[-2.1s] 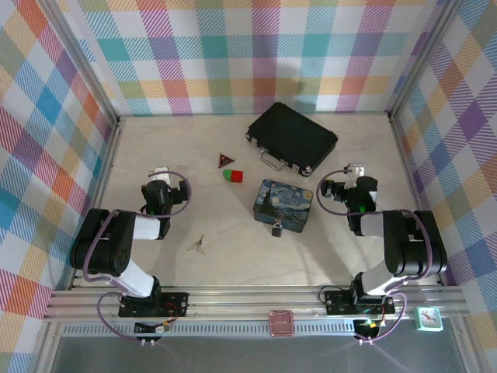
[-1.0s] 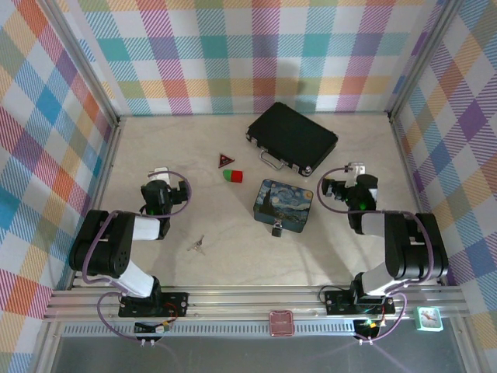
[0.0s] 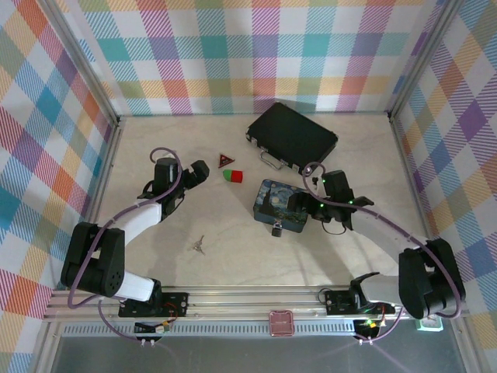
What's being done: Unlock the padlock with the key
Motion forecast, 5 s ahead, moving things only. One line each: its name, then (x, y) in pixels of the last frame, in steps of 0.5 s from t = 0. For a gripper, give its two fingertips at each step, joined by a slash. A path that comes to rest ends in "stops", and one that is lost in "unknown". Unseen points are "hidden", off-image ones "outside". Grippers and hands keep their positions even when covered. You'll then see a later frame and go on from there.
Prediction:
blue Starry Night tin box: (283, 206) (268, 197) stops
small dark metal padlock: (277, 229) (270, 221) (269, 219) (269, 219) hidden hidden hidden hidden hidden hidden hidden
silver keys on a ring: (197, 246) (197, 246) (197, 246) hidden hidden hidden (222, 239) hidden (223, 241) (228, 246) (247, 228)
robot's left gripper: (183, 179)/(203, 167) (180, 189)/(201, 177) (175, 224)/(196, 211) (189, 249)/(201, 245) (200, 244)/(209, 242) (215, 238)/(230, 236) (173, 218)/(185, 209) (173, 206)/(184, 196) (170, 208)/(181, 198) (173, 210)/(183, 199) (193, 200)/(201, 191)
robot's right gripper: (290, 205)/(309, 211) (279, 190)/(292, 191) (274, 181)/(292, 178) (280, 201)/(300, 199) (280, 202)/(300, 201) (277, 208)/(295, 206) (233, 243)/(249, 236) (221, 236)/(233, 232) (225, 237)/(233, 234) (228, 239)/(229, 239) (249, 223)/(249, 223)

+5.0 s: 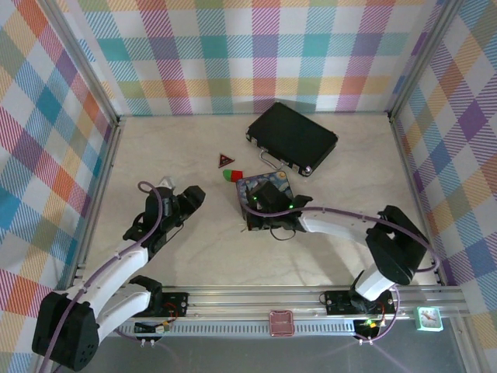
silver keys on a ring: (247, 228) hidden hidden hidden hidden (271, 197) (271, 197) (270, 199) (267, 198) (266, 201) hidden
robot's left gripper: (193, 200)/(202, 191) (232, 192)/(240, 185) (253, 189)/(260, 183) (258, 185)/(258, 184) (259, 167)/(259, 167) (268, 186)/(268, 186) (268, 186)/(268, 186) (266, 185)/(266, 185) (264, 186)/(264, 186) (233, 171)/(251, 173) (199, 194)/(223, 188)
robot's right gripper: (249, 222)/(249, 222) (262, 197)/(262, 197) (267, 187)/(268, 187) (268, 186)/(269, 187) (277, 179)/(287, 176) (275, 188)/(278, 185) (273, 193)/(274, 191) (270, 193)/(271, 192) (267, 195)/(268, 194) (277, 193)/(277, 193) (303, 177)/(303, 177)

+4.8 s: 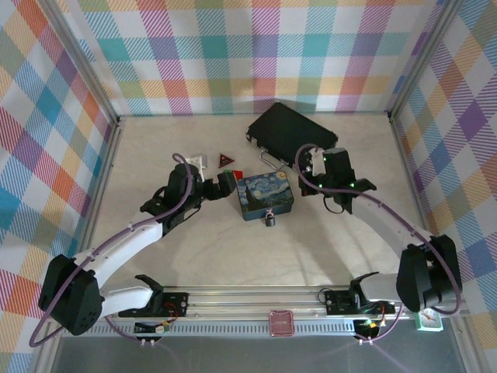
blue Starry Night tin box: (265, 196) (265, 196) (241, 200) (239, 200) (237, 199) (234, 198) (231, 196) (227, 195) (223, 194) stops
small dark metal padlock: (269, 219) (269, 219) (255, 222) hidden hidden hidden hidden hidden hidden hidden hidden
silver keys on a ring: hidden hidden hidden hidden hidden hidden (294, 204) (280, 212) (265, 220) (252, 226) (248, 224)
robot's left gripper: (208, 182)/(232, 177) (203, 208)/(225, 202) (218, 234)/(238, 230) (246, 231)/(264, 227) (249, 222)/(265, 217) (248, 219)/(256, 217) (249, 217)/(252, 215) (243, 221)/(245, 220) (241, 216)/(243, 214) (239, 210)/(241, 208) (241, 209)/(243, 207)
robot's right gripper: (300, 180)/(300, 180) (298, 181)/(299, 181) (266, 181)/(266, 181) (283, 177)/(284, 177) (299, 190)/(299, 190) (300, 193)/(300, 193) (296, 207)/(297, 207) (284, 217)/(284, 217) (265, 223)/(265, 223) (253, 222)/(254, 222) (251, 222)/(251, 223)

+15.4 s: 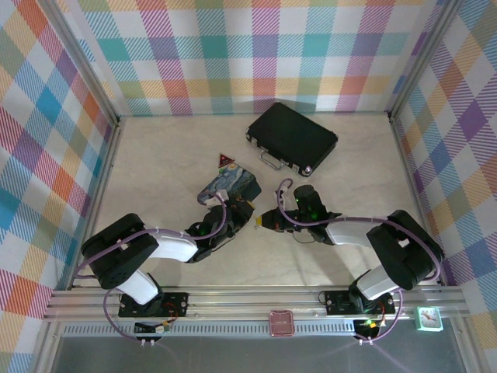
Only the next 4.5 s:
robot's left gripper: (251, 207)/(252, 205) (250, 207)/(252, 205) (250, 206)/(252, 205) (251, 206)/(253, 204) (250, 206)/(251, 205) (240, 208)/(241, 206) (243, 208)/(244, 207) (246, 207)/(248, 205) (251, 204)/(252, 202) (251, 204)/(252, 202)

